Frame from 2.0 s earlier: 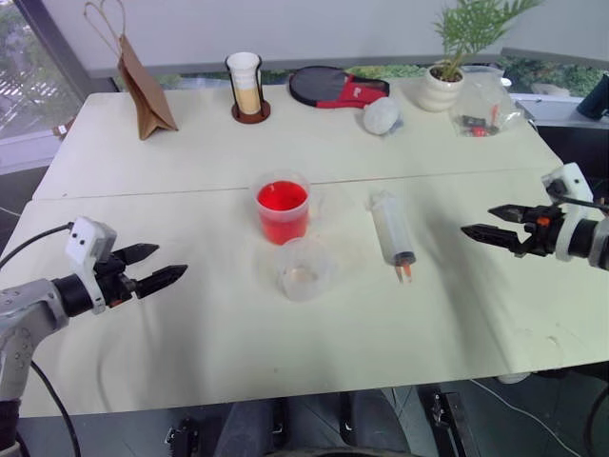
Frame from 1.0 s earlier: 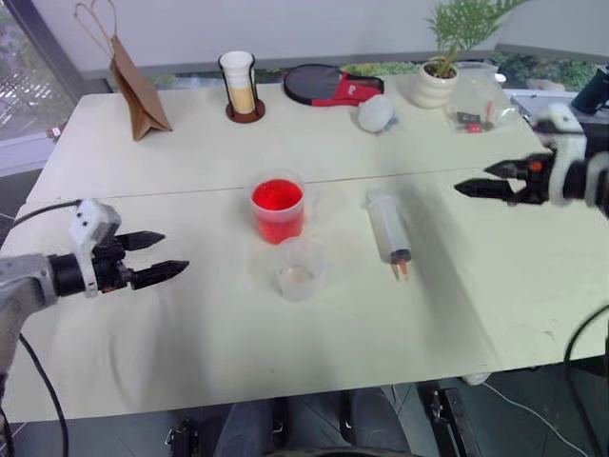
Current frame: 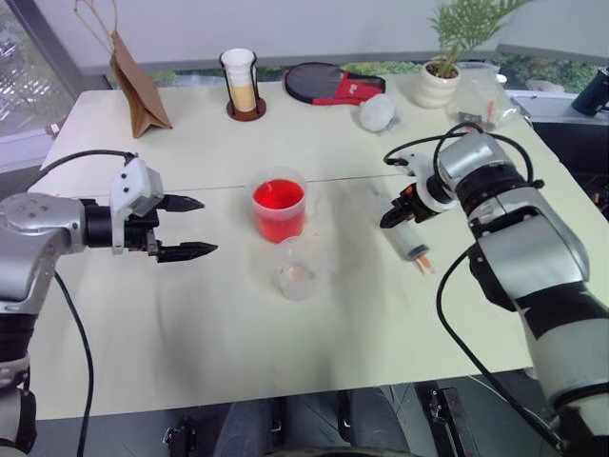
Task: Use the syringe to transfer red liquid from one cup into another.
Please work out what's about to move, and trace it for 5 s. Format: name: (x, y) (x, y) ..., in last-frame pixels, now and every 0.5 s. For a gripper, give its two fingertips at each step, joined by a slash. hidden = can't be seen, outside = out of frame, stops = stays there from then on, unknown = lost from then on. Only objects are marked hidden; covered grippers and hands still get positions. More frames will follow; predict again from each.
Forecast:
large clear plastic syringe: (401, 228) (352, 27) (272, 114) (266, 151) (264, 151) (273, 145) (269, 139) (265, 128) (279, 97) (308, 60) (309, 128)
left gripper: (218, 248)/(205, 206) (188, 197)/(167, 161) (202, 178)/(185, 140) (249, 109)/(232, 57) (265, 99)/(249, 60) (270, 89)/(265, 82) (263, 81)/(260, 65) (241, 106)/(236, 79) (218, 138)/(207, 112) (219, 136)/(204, 112) (234, 123)/(223, 96)
right gripper: (380, 226)/(395, 208) (344, 0)/(364, 0) (256, 121)/(280, 109) (251, 156)/(273, 139) (250, 158)/(272, 140) (259, 149)/(281, 133) (256, 149)/(278, 135) (252, 141)/(275, 127) (262, 102)/(289, 86) (286, 52)/(319, 34) (289, 125)/(320, 111)

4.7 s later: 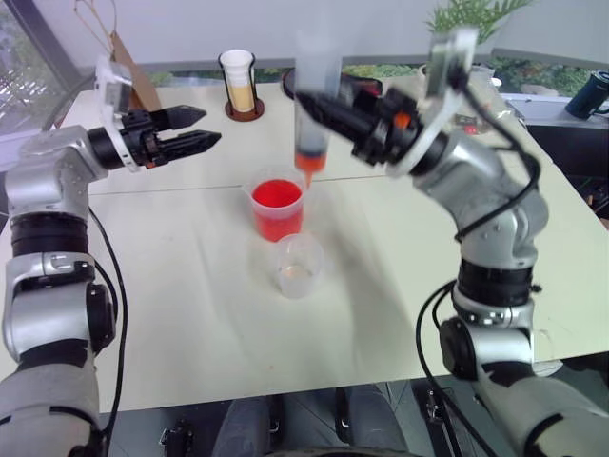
large clear plastic syringe: (315, 107) (305, 143) (295, 177) (292, 180) (297, 182) (301, 188) (306, 197) (312, 192) (359, 150) (421, 150) (418, 229)
left gripper: (222, 135)/(207, 112) (242, 115)/(234, 85) (264, 98)/(261, 61) (287, 113)/(290, 75) (304, 114)/(302, 97) (312, 124)/(309, 116) (314, 141)/(313, 132) (311, 146)/(311, 128) (277, 158)/(277, 126) (250, 201)/(246, 169) (266, 230)/(259, 196)
right gripper: (294, 93)/(327, 81) (285, 145)/(316, 131) (277, 194)/(304, 178) (275, 196)/(303, 181) (278, 196)/(306, 182) (283, 199)/(310, 184) (287, 205)/(313, 188) (294, 199)/(321, 183) (342, 151)/(369, 141) (406, 141)/(428, 135) (402, 220)/(422, 206)

